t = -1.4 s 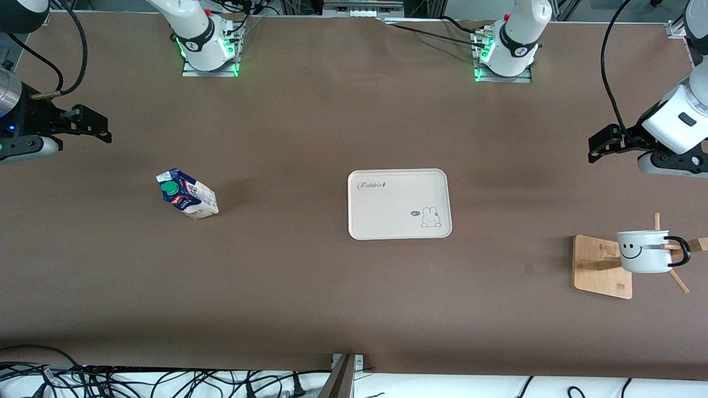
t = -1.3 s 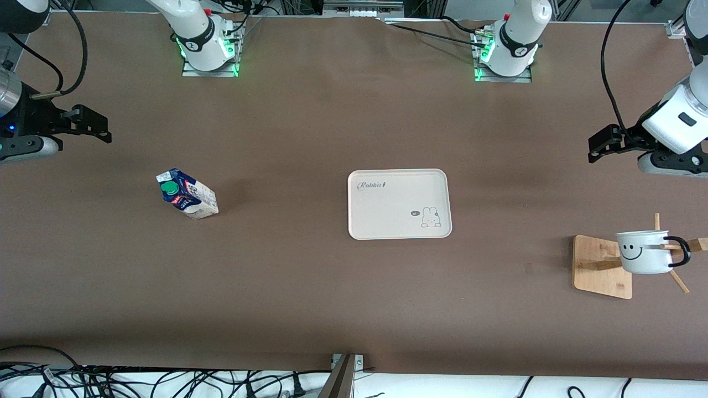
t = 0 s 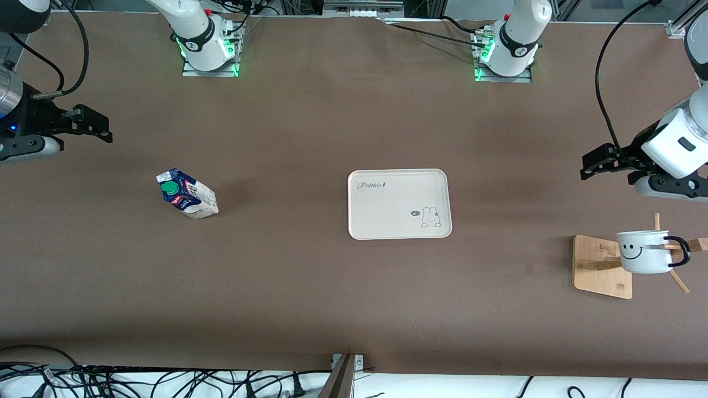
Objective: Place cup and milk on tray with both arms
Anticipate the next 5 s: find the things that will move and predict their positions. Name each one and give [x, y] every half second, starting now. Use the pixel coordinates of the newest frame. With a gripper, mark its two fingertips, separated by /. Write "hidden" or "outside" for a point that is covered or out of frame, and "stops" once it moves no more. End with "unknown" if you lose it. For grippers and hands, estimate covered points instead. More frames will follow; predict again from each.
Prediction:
blue and white milk carton: [188, 195] [188, 195] [188, 195] [188, 195] [188, 195] [188, 195] [189, 195] [189, 196] [207, 193] [247, 187] [342, 184]
white smiley mug: [648, 251] [648, 251] [648, 251] [648, 251] [648, 251] [648, 251] [648, 251] [646, 248] [635, 241] [615, 230] [574, 211]
robot's left gripper: [583, 176]/[626, 181] [591, 189]/[634, 190] [610, 207]/[644, 195] [630, 230]/[649, 211] [637, 251]/[645, 231] [640, 260]/[647, 240] [633, 256]/[636, 248] [635, 253]/[636, 250] [623, 242]/[624, 241] [594, 230]/[596, 229] [558, 209]/[559, 208]
robot's right gripper: [65, 146]/[109, 139] [65, 146]/[109, 139] [65, 146]/[109, 139] [67, 148]/[111, 140] [102, 167]/[144, 158] [128, 183]/[166, 174] [150, 194]/[183, 184] [168, 194]/[189, 188] [177, 191]/[191, 187] [232, 181]/[246, 179] [332, 174]/[346, 173]

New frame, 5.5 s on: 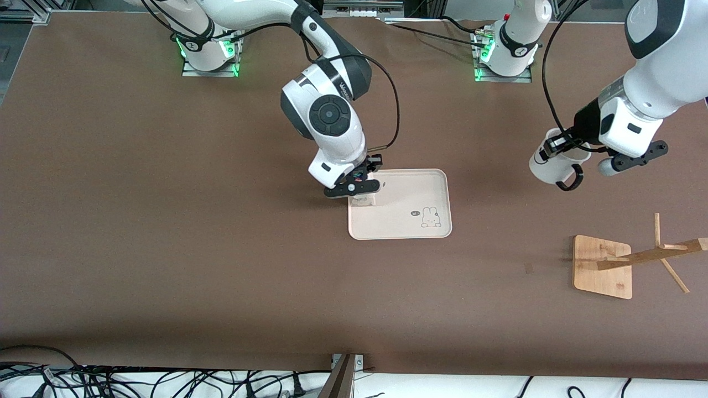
white smiley mug: [555, 161] [538, 144] [526, 159] [497, 182] [463, 192] [439, 193] stops
robot's left gripper: [542, 157]/[544, 156] [523, 136]/[526, 135] [514, 154]/[516, 154] [483, 183]/[485, 183] [448, 194]/[450, 193] [416, 197]/[418, 196] [418, 197]/[420, 196] [418, 194]/[421, 193] [412, 197]/[433, 187] [446, 181]/[480, 173] [549, 178]/[590, 184]
robot's right gripper: [350, 176]/[364, 174] [356, 178]/[369, 176] [354, 180]/[368, 178] [345, 183]/[372, 179] [313, 179]/[349, 177] [177, 184]/[217, 184] [90, 165]/[131, 164] [73, 151]/[116, 151] [78, 147]/[121, 144] [71, 150]/[115, 147] [65, 150]/[110, 147]

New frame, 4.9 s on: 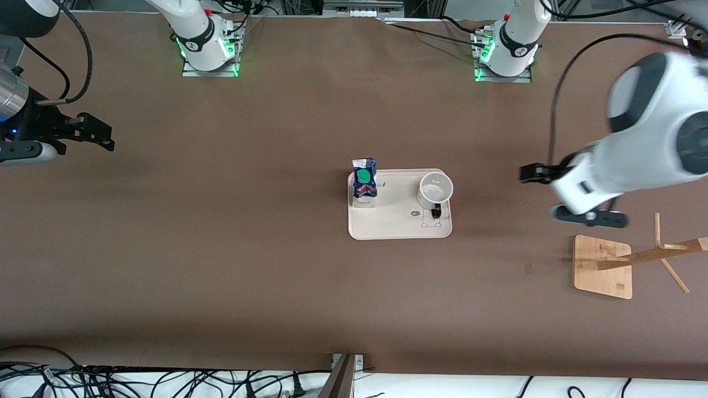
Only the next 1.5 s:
robot's left gripper: [522, 178]/[561, 183] [608, 154]/[656, 159] [599, 157]/[646, 162] [600, 140]/[647, 143]

